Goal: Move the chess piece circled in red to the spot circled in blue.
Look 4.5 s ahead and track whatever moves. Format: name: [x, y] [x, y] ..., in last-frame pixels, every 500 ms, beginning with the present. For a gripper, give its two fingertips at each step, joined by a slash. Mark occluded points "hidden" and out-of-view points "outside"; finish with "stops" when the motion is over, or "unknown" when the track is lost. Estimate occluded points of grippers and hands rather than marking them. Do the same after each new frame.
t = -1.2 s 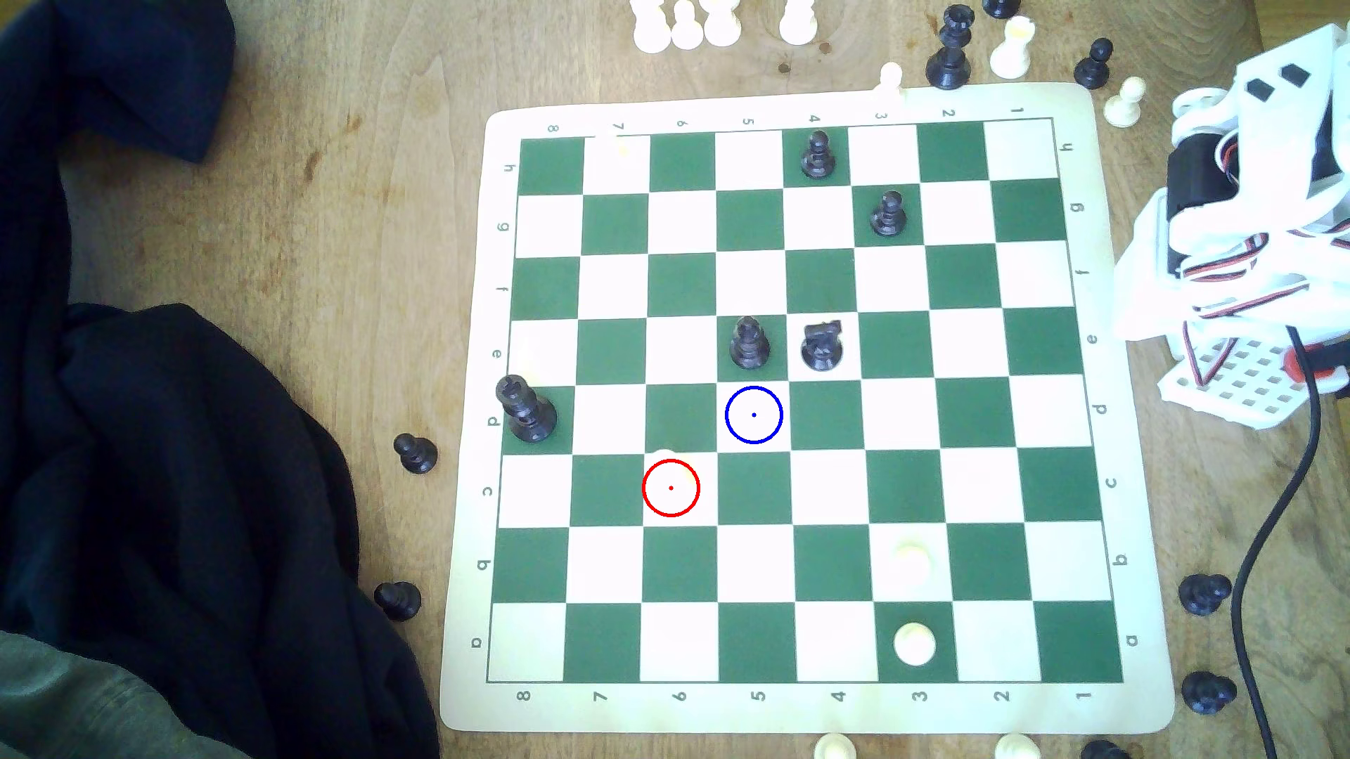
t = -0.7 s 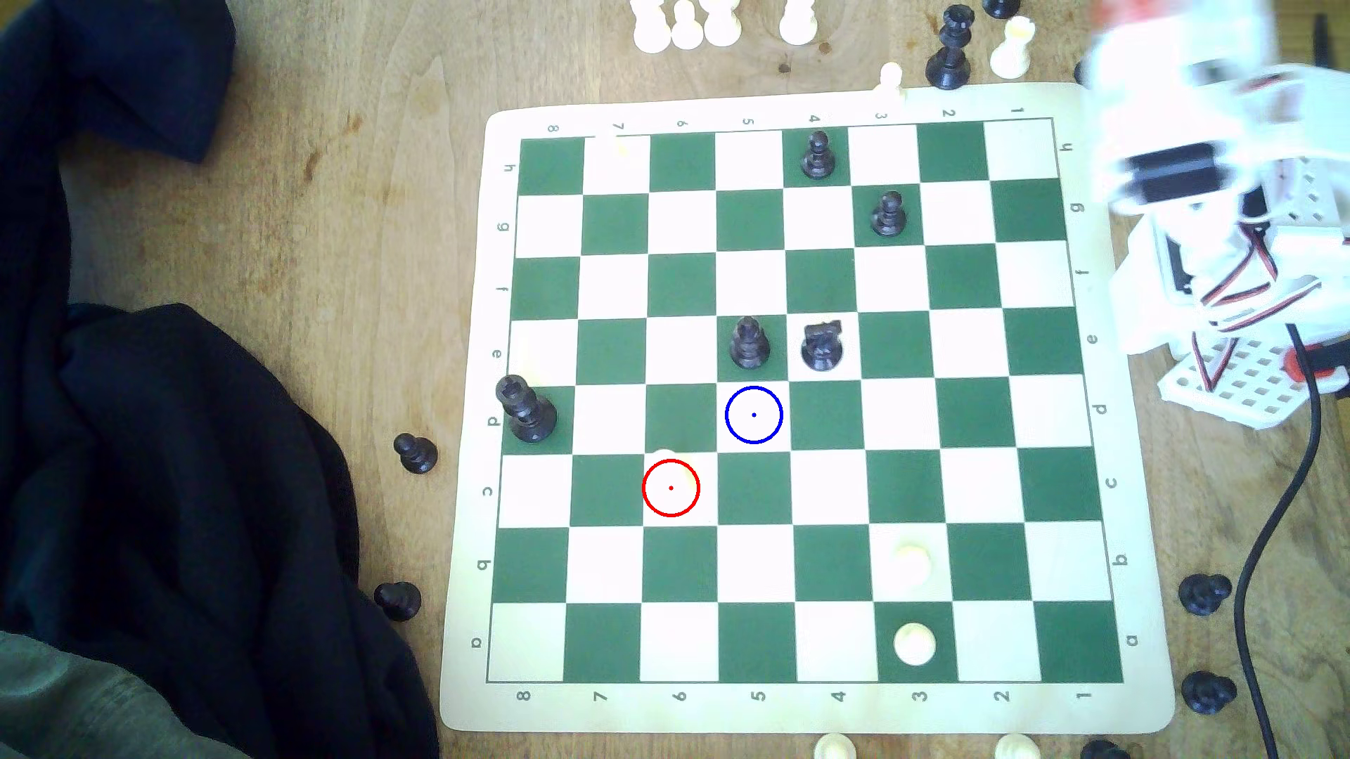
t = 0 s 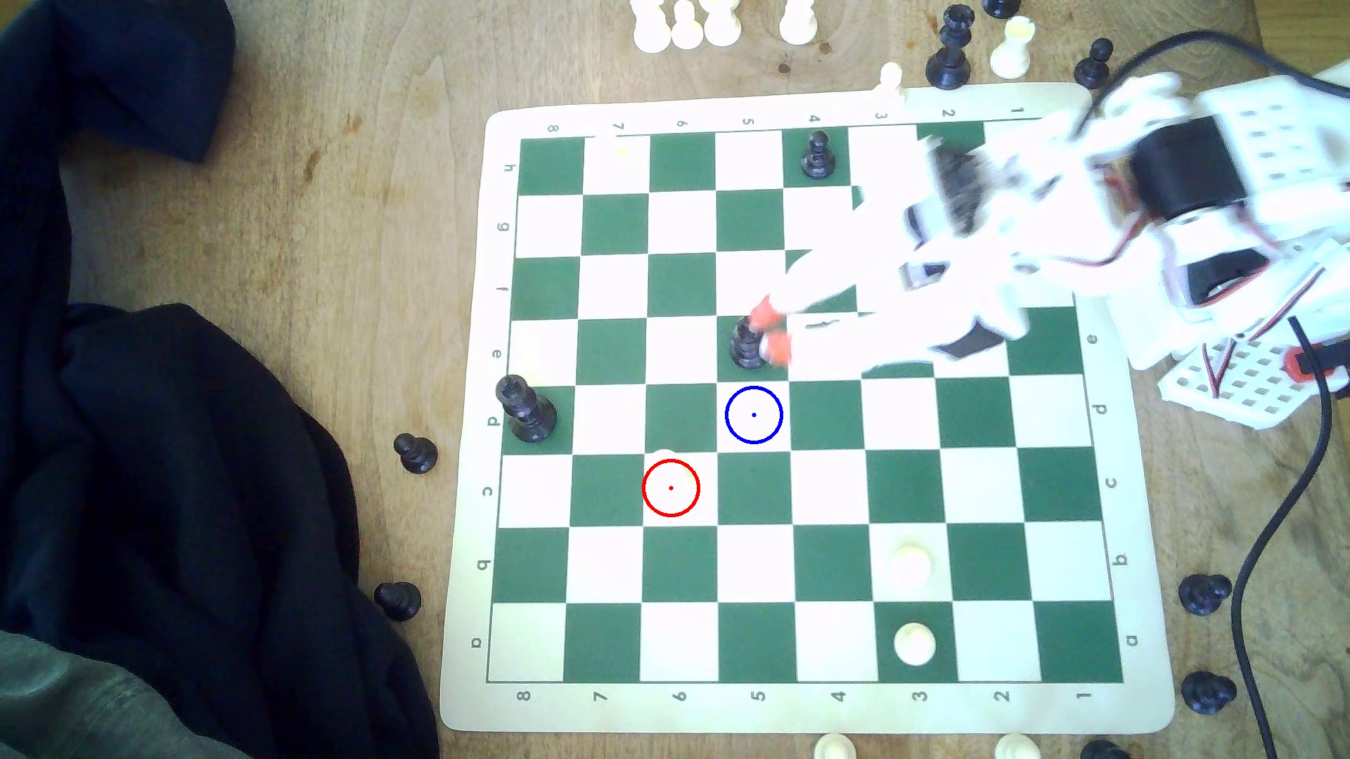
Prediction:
white chess piece: [669, 479] [669, 479] [669, 479] [669, 479] [669, 479] [671, 459] [688, 429] [727, 420] [747, 414] [749, 409]
gripper: [761, 368]/[758, 358] [742, 436]/[728, 402] [715, 490]/[699, 455] [682, 498]/[665, 462] [657, 505]/[640, 470] [653, 497]/[647, 483] [670, 462]/[663, 448] [748, 467]/[741, 453] [738, 433]/[732, 420] [731, 430]/[725, 417]

